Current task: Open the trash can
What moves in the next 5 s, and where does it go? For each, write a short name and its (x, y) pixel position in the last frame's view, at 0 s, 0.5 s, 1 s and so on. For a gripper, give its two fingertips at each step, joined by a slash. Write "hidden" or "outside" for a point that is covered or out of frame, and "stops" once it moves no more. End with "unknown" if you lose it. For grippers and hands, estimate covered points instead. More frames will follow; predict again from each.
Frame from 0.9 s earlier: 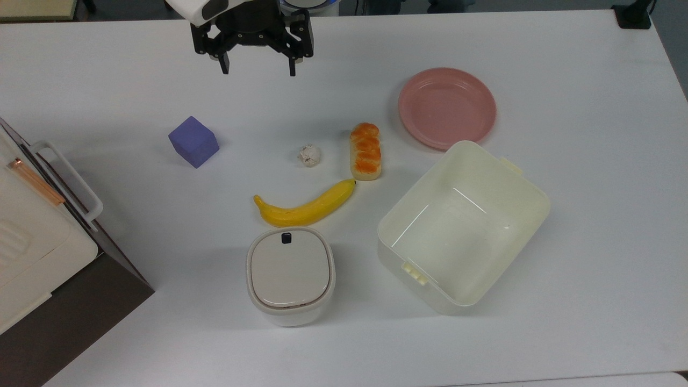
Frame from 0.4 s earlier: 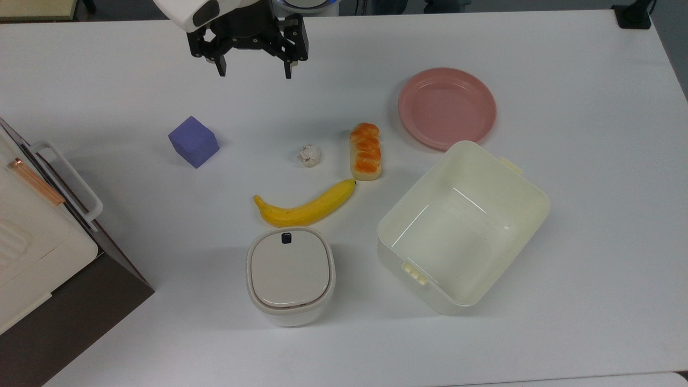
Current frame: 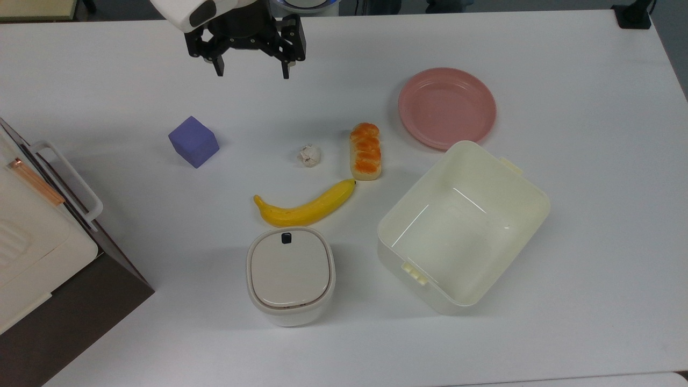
white trash can lid: (290, 269) (290, 269) (290, 269) (290, 269) (290, 269) (290, 269) (290, 269) (290, 269) (290, 270) (291, 285) (291, 286)
gripper: (225, 74)/(284, 76) (223, 74)/(282, 76) (225, 77)/(280, 79) (259, 105)/(268, 105) (267, 175)/(267, 175) (279, 225)/(280, 225) (284, 244)/(285, 244) (285, 244)/(285, 244) (284, 244)/(285, 244) (262, 163)/(280, 162) (229, 85)/(289, 84)

